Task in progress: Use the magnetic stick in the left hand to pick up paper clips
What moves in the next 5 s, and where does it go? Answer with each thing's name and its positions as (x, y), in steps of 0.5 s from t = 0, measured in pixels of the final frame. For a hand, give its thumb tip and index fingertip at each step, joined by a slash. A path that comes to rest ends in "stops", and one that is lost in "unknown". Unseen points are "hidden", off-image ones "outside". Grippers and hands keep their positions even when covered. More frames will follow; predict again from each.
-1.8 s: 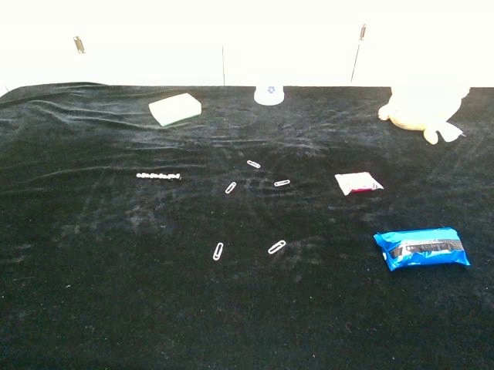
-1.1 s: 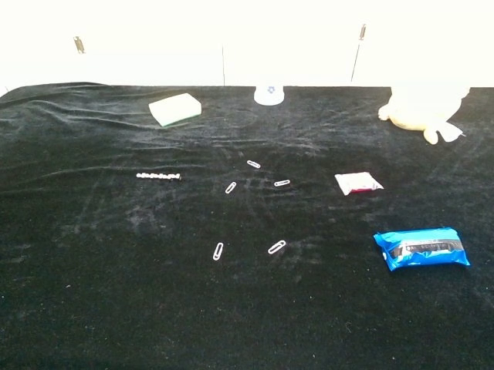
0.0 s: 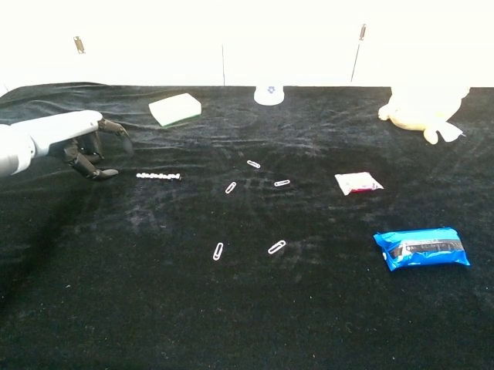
silver magnetic stick: (159, 177) (159, 177) (159, 177) (159, 177) (157, 178) (151, 173) (156, 161) (178, 164) (205, 176) (214, 181) (216, 167)
silver paper clip: (231, 187) (231, 187) (231, 187) (231, 187) (231, 187) (231, 187) (231, 187) (231, 187) (231, 187) (230, 185) (233, 170)
five-fingered robot hand: (118, 172)/(132, 155) (128, 180)/(140, 165) (143, 181)/(151, 170) (151, 183)/(155, 174) (152, 183)/(153, 176) (147, 178)/(145, 172) (152, 167)/(150, 160) (173, 170)/(172, 163) (199, 180)/(199, 173) (209, 184)/(209, 177) (210, 172)/(210, 165)

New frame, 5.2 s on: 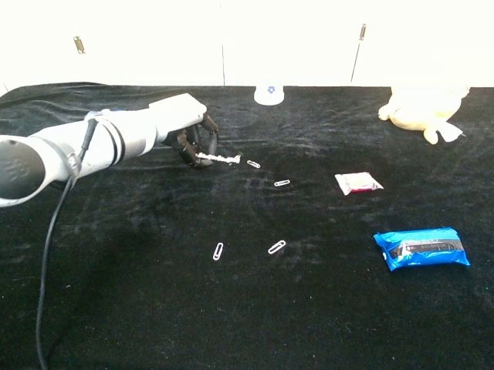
silver magnetic stick: (218, 158) (233, 160) (252, 163) (252, 163) (266, 180) (263, 177) (269, 182) (271, 180) (259, 178) (220, 197) (189, 218)
silver paper clip: (235, 160) (247, 161) (266, 166) (266, 164) (282, 183) (279, 180) (284, 184) (287, 182) (278, 179) (242, 198) (212, 218)
silver paper clip: (254, 164) (254, 164) (254, 161) (254, 160) (268, 177) (266, 174) (270, 179) (273, 177) (263, 174) (225, 192) (195, 212)
silver paper clip: (282, 183) (282, 183) (282, 183) (282, 183) (282, 183) (281, 183) (282, 184) (284, 182) (275, 181) (238, 199) (209, 219)
five-fingered robot hand: (212, 163)/(211, 156) (226, 163)/(225, 157) (245, 167)/(245, 160) (245, 166)/(245, 160) (258, 184)/(259, 177) (257, 182)/(256, 175) (262, 186)/(261, 179) (264, 184)/(263, 177) (252, 183)/(252, 176) (213, 203)/(213, 194) (182, 224)/(182, 215)

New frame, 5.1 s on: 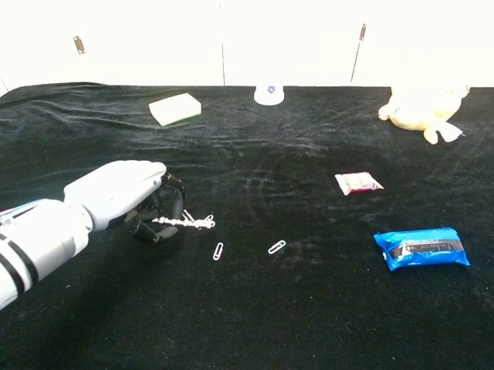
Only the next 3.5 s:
silver magnetic stick: (184, 223) (180, 225) (186, 239) (191, 243) (177, 209) (151, 152) (137, 147) (127, 178)
silver paper clip: (206, 222) (202, 224) (207, 238) (213, 242) (199, 207) (172, 151) (157, 146) (143, 170)
silver paper clip: (189, 217) (185, 220) (190, 233) (196, 237) (182, 203) (156, 148) (142, 143) (129, 175)
silver paper clip: (203, 223) (199, 225) (205, 239) (211, 244) (197, 209) (169, 153) (154, 147) (140, 173)
silver paper clip: (218, 251) (218, 251) (218, 251) (221, 248) (206, 210) (179, 153) (163, 146) (147, 169)
five-fingered robot hand: (177, 229)/(176, 220) (173, 232)/(172, 222) (179, 246)/(178, 236) (185, 250)/(184, 240) (172, 216)/(170, 206) (147, 159)/(144, 150) (134, 153)/(131, 145) (127, 163)/(140, 105)

